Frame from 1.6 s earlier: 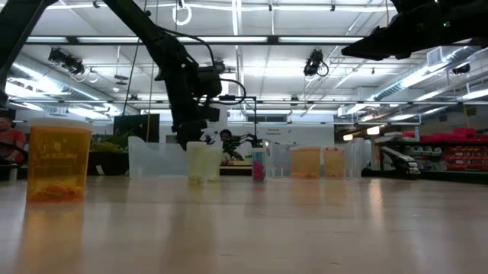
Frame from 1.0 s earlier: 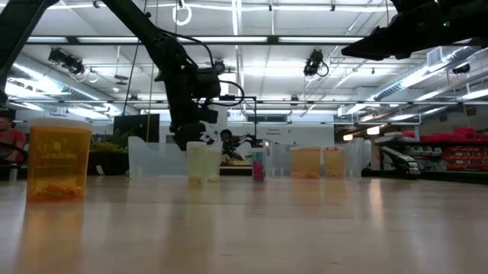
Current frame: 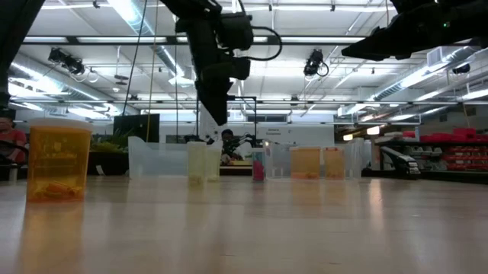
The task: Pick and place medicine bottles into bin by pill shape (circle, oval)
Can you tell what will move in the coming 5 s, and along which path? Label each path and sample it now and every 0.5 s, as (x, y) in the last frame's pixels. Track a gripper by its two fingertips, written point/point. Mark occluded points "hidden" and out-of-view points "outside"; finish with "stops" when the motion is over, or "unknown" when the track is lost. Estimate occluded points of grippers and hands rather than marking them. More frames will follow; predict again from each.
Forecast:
pale yellow pill bottle: (213, 164) (213, 164) (213, 164) (213, 164) (213, 164) (210, 150) (206, 128) (195, 118) (197, 125) (201, 148) (199, 160)
robot's left gripper: (221, 125)/(224, 123) (220, 142)/(223, 141) (219, 146)/(222, 143) (215, 155)/(215, 155) (217, 157)/(218, 157) (214, 147)/(214, 146) (215, 119)/(215, 116) (192, 111)/(192, 110) (204, 115)/(206, 115) (202, 146)/(204, 145) (203, 150)/(205, 151)

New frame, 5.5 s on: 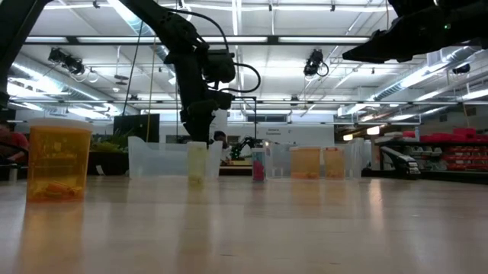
bluish bottle with pink pills: (258, 164) (258, 164) (258, 164) (258, 164) (258, 164) (251, 157) (226, 126) (186, 119) (155, 144) (151, 161) (151, 163)
robot's left gripper: (203, 150)/(206, 151) (216, 129)/(219, 128) (241, 123)/(245, 120) (257, 149)/(264, 148) (258, 162)/(264, 163) (257, 160)/(259, 160) (228, 121)/(230, 120) (185, 104)/(187, 103) (153, 147)/(155, 149) (150, 157)/(154, 158) (148, 156)/(154, 157)

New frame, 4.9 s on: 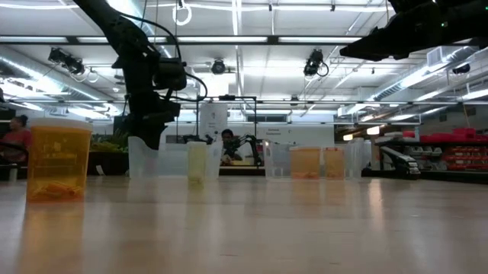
pale yellow pill bottle: (197, 164) (197, 164) (197, 164) (197, 164) (197, 164) (196, 163) (189, 150) (179, 131) (176, 130) (172, 136) (178, 158)
robot's left gripper: (149, 156)/(155, 158) (163, 141)/(169, 142) (187, 134)/(185, 127) (179, 144)/(172, 141) (203, 157)/(196, 157) (203, 154)/(199, 154) (193, 143)/(190, 142) (184, 118)/(183, 116) (178, 123)/(179, 122) (176, 130)/(177, 129) (181, 153)/(182, 153)

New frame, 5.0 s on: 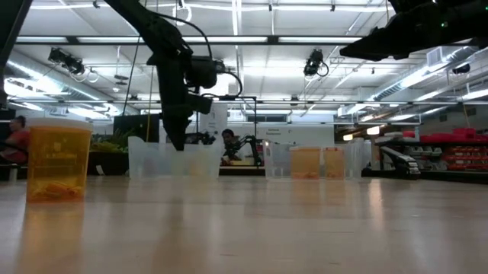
orange pill bottle with white cap: (59, 160) (59, 160) (59, 160) (59, 160) (59, 160) (59, 160) (59, 160) (74, 160) (123, 155) (212, 133) (254, 133)
robot's left gripper: (181, 153)/(182, 153) (179, 155)/(180, 156) (173, 135)/(175, 133) (163, 123)/(166, 110) (84, 109)/(86, 88) outside (22, 152)/(11, 148) (66, 163)/(65, 160) (127, 163)/(131, 156) (216, 134)/(225, 122) (261, 135)/(269, 128)

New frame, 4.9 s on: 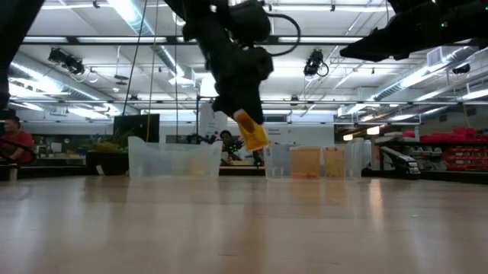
orange pill bottle with white cap: (251, 128) (268, 154) (268, 162) (264, 162) (261, 152) (263, 140) (255, 164) stops
robot's left gripper: (252, 131)/(260, 123) (275, 153)/(281, 149) (271, 162)/(276, 158) (262, 151)/(264, 149) (256, 133)/(257, 132) (265, 124)/(268, 121) (255, 152)/(257, 151) (250, 139)/(256, 135) (237, 120)/(242, 119) (186, 122)/(180, 129) (152, 110)/(146, 113)
robot's right gripper: (347, 49)/(339, 54) (346, 57)/(340, 60) (346, 58)/(340, 61) (347, 58)/(340, 61) (346, 58)/(340, 61) (346, 58)/(340, 61) (346, 58)/(340, 61) (346, 58)/(340, 61) (355, 61)/(342, 66) (321, 72)/(311, 77) (265, 71)/(261, 76)

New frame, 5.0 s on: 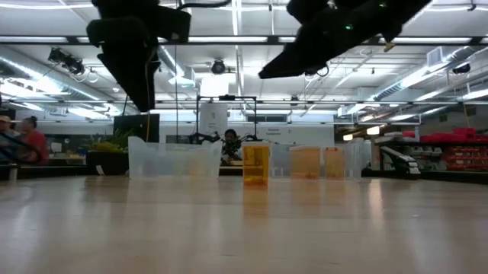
orange pill bottle with white cap: (255, 164) (255, 164) (255, 164) (255, 164) (255, 164) (255, 164) (256, 164) (257, 164) (263, 146) (272, 116) (281, 86)
robot's left gripper: (152, 110)/(146, 113) (132, 107)/(124, 108) (134, 108)/(120, 106) (126, 114)/(111, 108) (123, 110)/(105, 101) (124, 113)/(105, 102) (124, 105)/(96, 89) (124, 105)/(99, 82) stops
robot's right gripper: (265, 71)/(261, 76) (229, 77)/(229, 82) (213, 109)/(216, 113) (229, 134)/(228, 136) (241, 141)/(239, 140) (241, 141)/(240, 140) (245, 148)/(245, 146) (250, 157)/(250, 155) (251, 154)/(252, 149) (253, 118)/(257, 114) (272, 83)/(278, 81)

